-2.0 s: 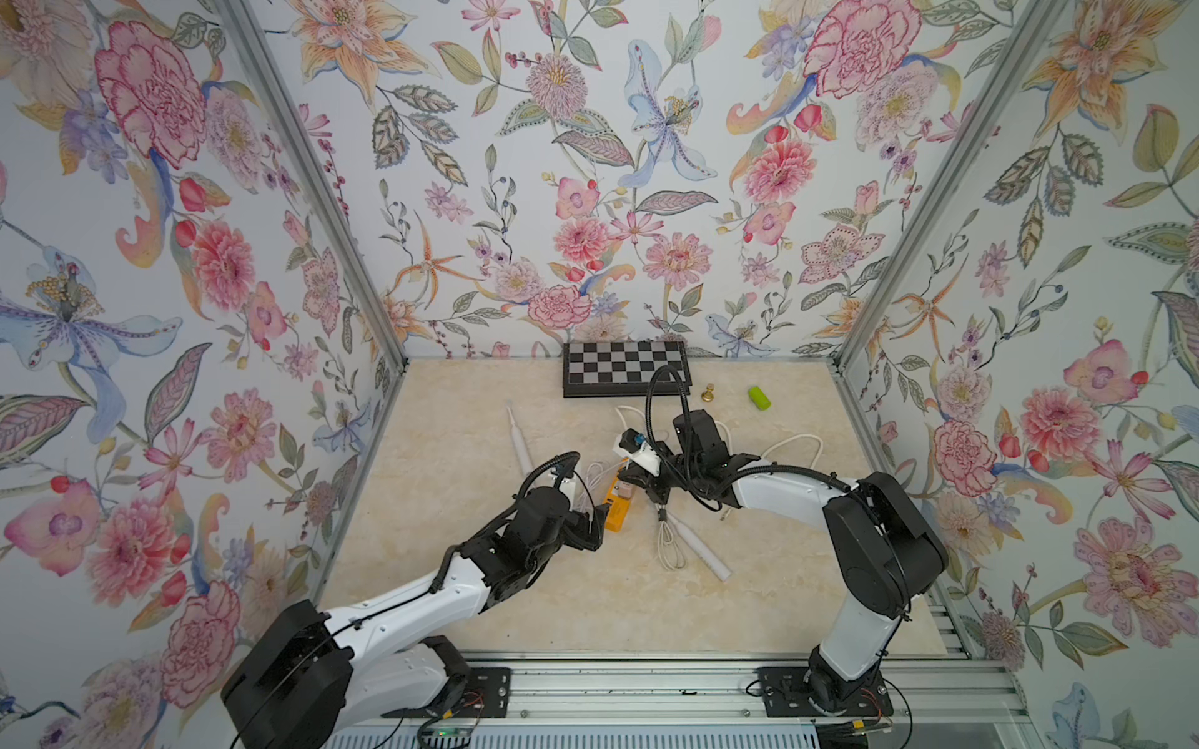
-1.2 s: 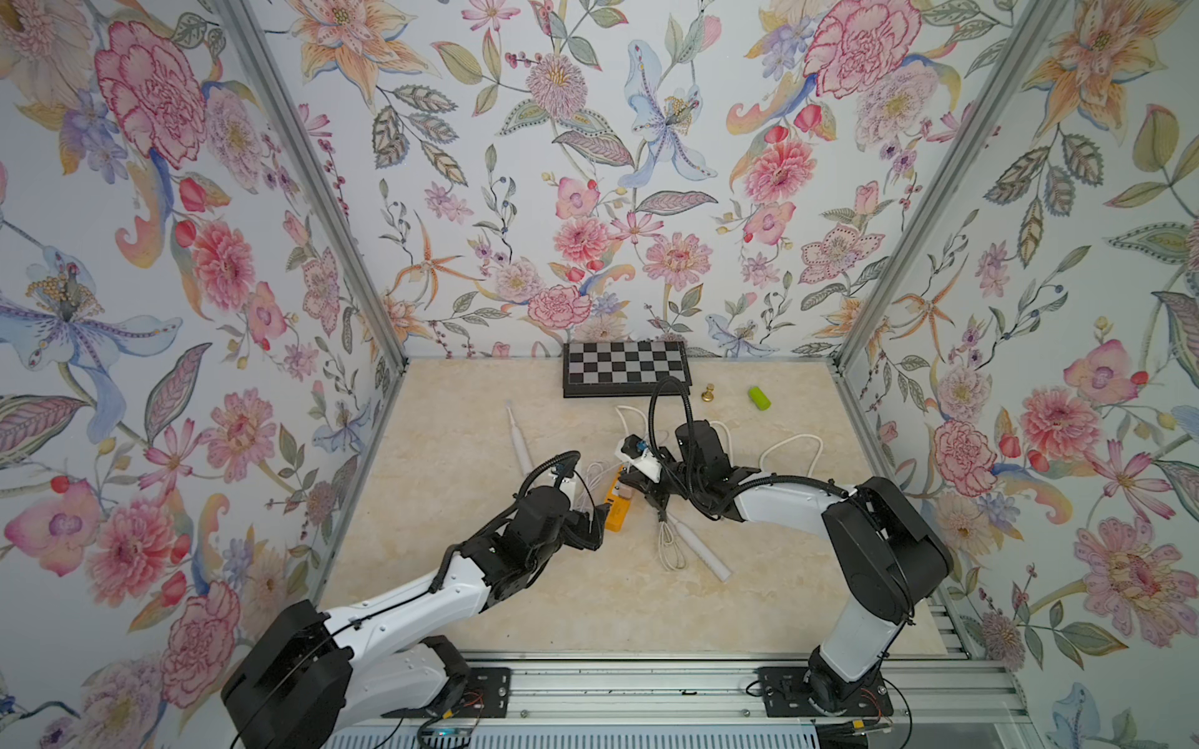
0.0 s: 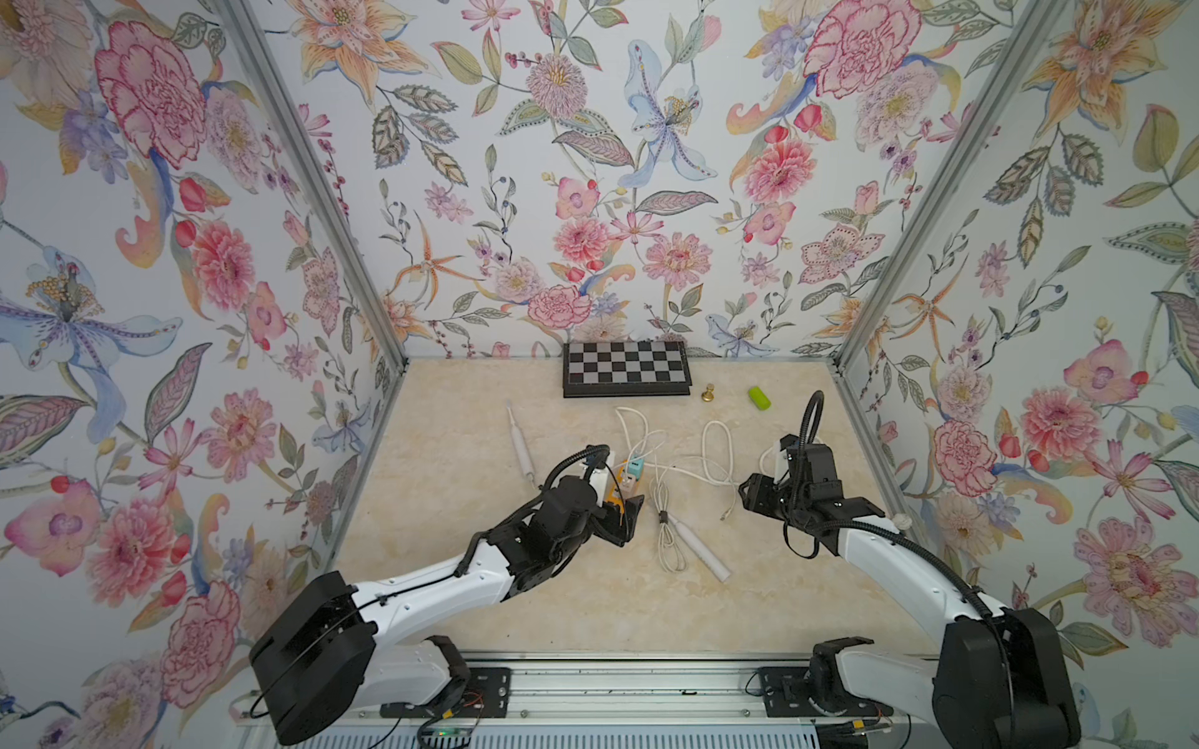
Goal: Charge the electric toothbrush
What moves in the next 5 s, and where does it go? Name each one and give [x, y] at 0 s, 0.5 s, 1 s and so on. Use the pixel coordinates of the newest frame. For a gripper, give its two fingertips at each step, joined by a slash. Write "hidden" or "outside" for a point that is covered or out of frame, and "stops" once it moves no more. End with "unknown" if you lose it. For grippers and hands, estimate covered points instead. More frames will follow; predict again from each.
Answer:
bundled white charging cable: [669, 534] [669, 534] [669, 534] [670, 534] [679, 542] [685, 550] stops
robot's left gripper: [598, 482]/[642, 498] [618, 483]/[662, 502] [617, 483]/[661, 501] [615, 474]/[660, 495] [636, 433]/[672, 471] [673, 423]/[696, 461] [699, 438]/[704, 448] [692, 447]/[692, 448] [662, 447]/[663, 448] stops
robot's right gripper: [739, 488]/[763, 495] [727, 511]/[742, 518] [724, 513]/[731, 515] [727, 505]/[729, 505] [726, 462]/[729, 462] [714, 476]/[715, 476] [715, 475]/[717, 475] [715, 458]/[731, 457] [694, 447]/[710, 447] [687, 437]/[695, 434] [688, 432]/[690, 432]

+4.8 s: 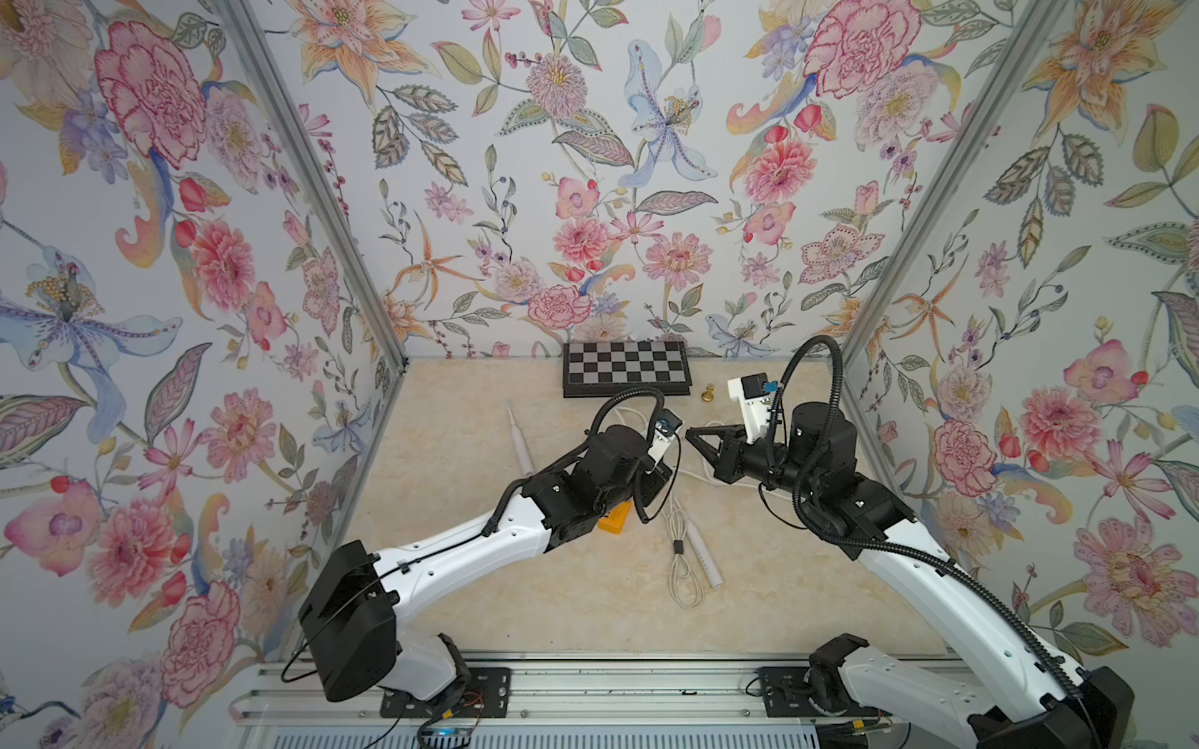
white electric toothbrush: [701, 551] [701, 551] [701, 551] [701, 551] [701, 551] [701, 551] [701, 551] [701, 551] [701, 547] [736, 487] [728, 453]
robot's left gripper: [663, 450]/[664, 451] [652, 446]/[668, 464] [675, 444]/[687, 470] [694, 449]/[698, 460] [698, 455]/[699, 458] [679, 451]/[681, 454] [634, 466]/[636, 468] [631, 469]/[633, 471] [632, 469]/[634, 471] [641, 468]/[643, 470] [671, 480]/[674, 482]
robot's right gripper: [687, 433]/[689, 433] [704, 430]/[706, 430] [705, 449]/[705, 449] [704, 451]/[704, 451] [704, 450]/[705, 450] [716, 451]/[730, 457] [693, 546]/[720, 546] [695, 559]/[713, 557] [696, 551]/[708, 550] [727, 494]/[738, 497] [722, 447]/[729, 452]

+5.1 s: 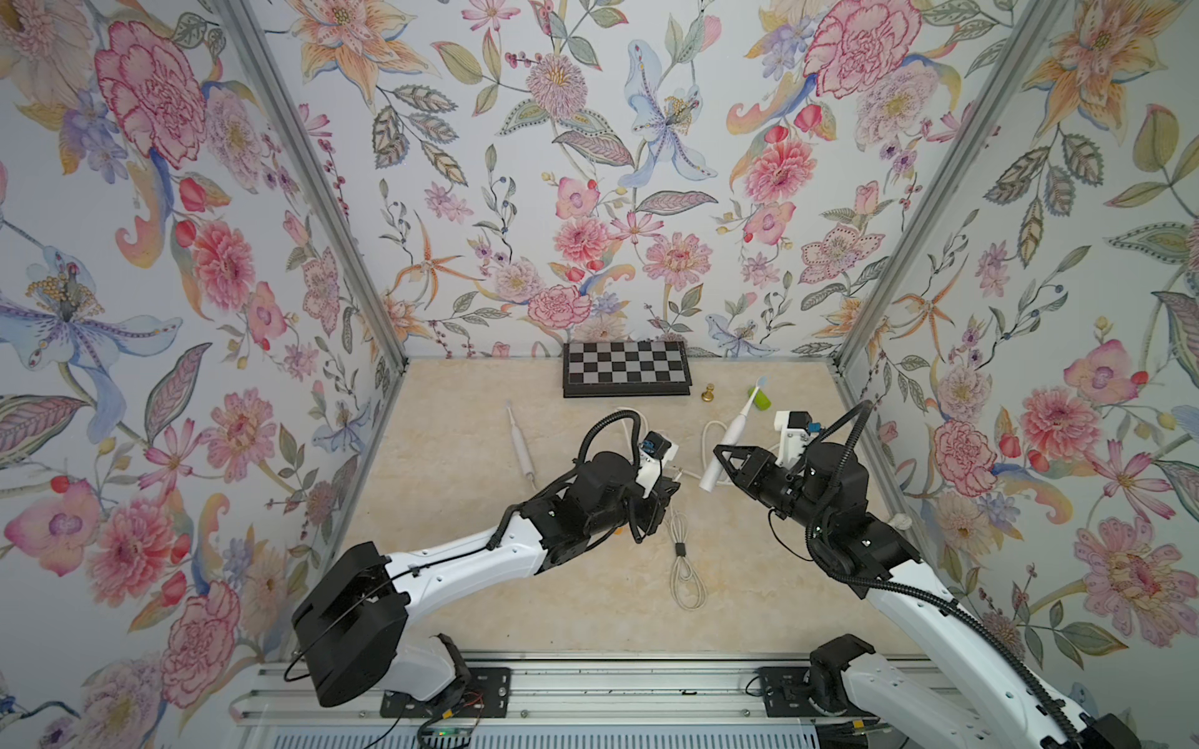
white electric toothbrush: [727, 446] [729, 438] [733, 435] [736, 433] [736, 433] [738, 431] [738, 433] [738, 436] [744, 451] [783, 489] [765, 547]
robot's left gripper: [677, 484]/[679, 486] [688, 488]/[690, 489] [697, 487]/[699, 489] [698, 487]/[700, 489] [698, 488]/[700, 490] [699, 489]/[701, 490] [703, 488]/[705, 490] [699, 492]/[701, 493] [693, 496]/[695, 498] [670, 468]/[694, 488] [634, 474]/[665, 493]
robot's right gripper: [716, 449]/[722, 453] [720, 439]/[725, 445] [724, 434]/[729, 439] [725, 434]/[730, 439] [724, 437]/[730, 442] [724, 437]/[730, 442] [728, 438]/[734, 443] [723, 444]/[730, 449] [719, 454]/[725, 459] [772, 487]/[778, 495] [747, 563]/[753, 572]

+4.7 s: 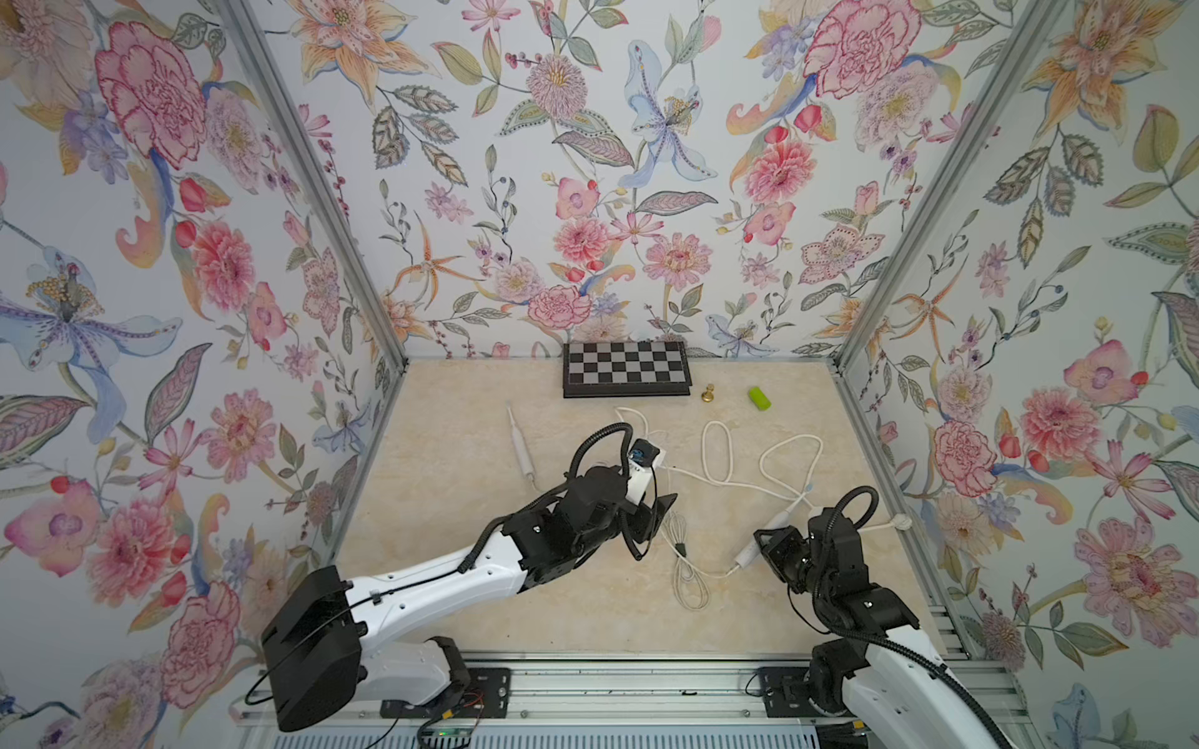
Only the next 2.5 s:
white electric toothbrush: [768, 532] [762, 556] [759, 573] stops
robot's left gripper: [647, 475]/[675, 496] [630, 470]/[663, 489] [548, 435]/[601, 444] [405, 504]/[453, 490] [413, 479]/[462, 469] [417, 465]/[467, 458]
robot's right gripper: [756, 533]/[762, 541] [747, 566]/[753, 576] [768, 520]/[802, 558] [802, 500]/[852, 521] [771, 469]/[818, 475] [764, 467]/[811, 469]

